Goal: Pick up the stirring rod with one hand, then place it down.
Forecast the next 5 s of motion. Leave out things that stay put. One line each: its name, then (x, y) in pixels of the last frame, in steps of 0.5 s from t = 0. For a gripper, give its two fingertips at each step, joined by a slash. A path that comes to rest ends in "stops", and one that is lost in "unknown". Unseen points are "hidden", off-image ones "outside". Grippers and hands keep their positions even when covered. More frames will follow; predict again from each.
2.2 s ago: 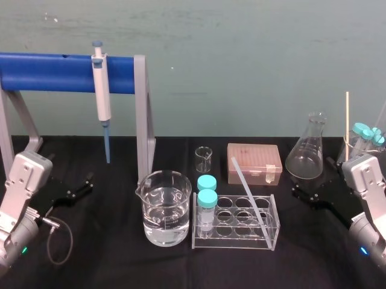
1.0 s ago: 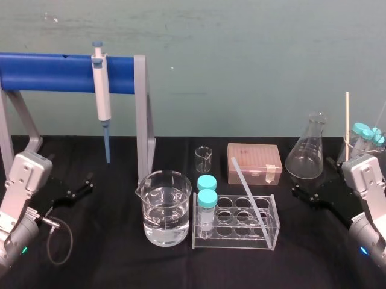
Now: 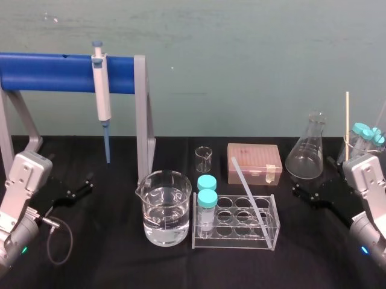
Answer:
translucent white stirring rod: (252, 202) (252, 202) (252, 202) (252, 202) (252, 202) (252, 202) (252, 202) (252, 200) (257, 189) (273, 156) (288, 116)
robot's right gripper: (292, 176)/(325, 160) (281, 179)/(310, 164) (254, 205)/(277, 183) (233, 203)/(254, 180) (227, 200)/(248, 177) (230, 197)/(246, 179) (236, 191)/(242, 185) (240, 189)/(242, 187) (248, 178)/(250, 175) (266, 145)/(268, 142) (284, 98)/(287, 96)

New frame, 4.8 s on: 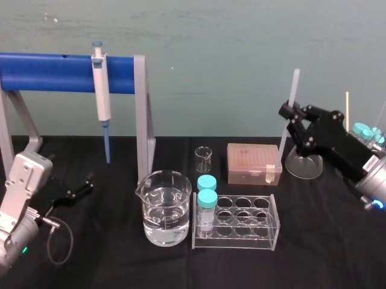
translucent white stirring rod: (287, 120) (289, 111) (288, 115) (289, 117) (288, 119) (287, 120) (286, 120) (286, 121) (286, 122) (285, 123) (283, 127)

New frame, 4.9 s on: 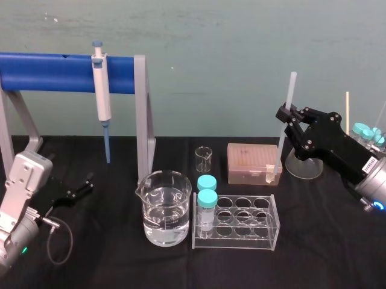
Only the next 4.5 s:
translucent white stirring rod: (284, 123) (279, 141) (277, 165) (272, 172) (268, 181) (265, 191) (263, 196) (260, 199) (258, 200) (255, 201)
robot's right gripper: (279, 109)/(282, 106) (274, 126)/(276, 124) (273, 152)/(275, 150) (266, 156)/(268, 154) (262, 168)/(264, 165) (260, 177)/(262, 175) (255, 185)/(257, 183) (252, 186)/(258, 180) (246, 190)/(263, 174) (283, 150)/(314, 135)

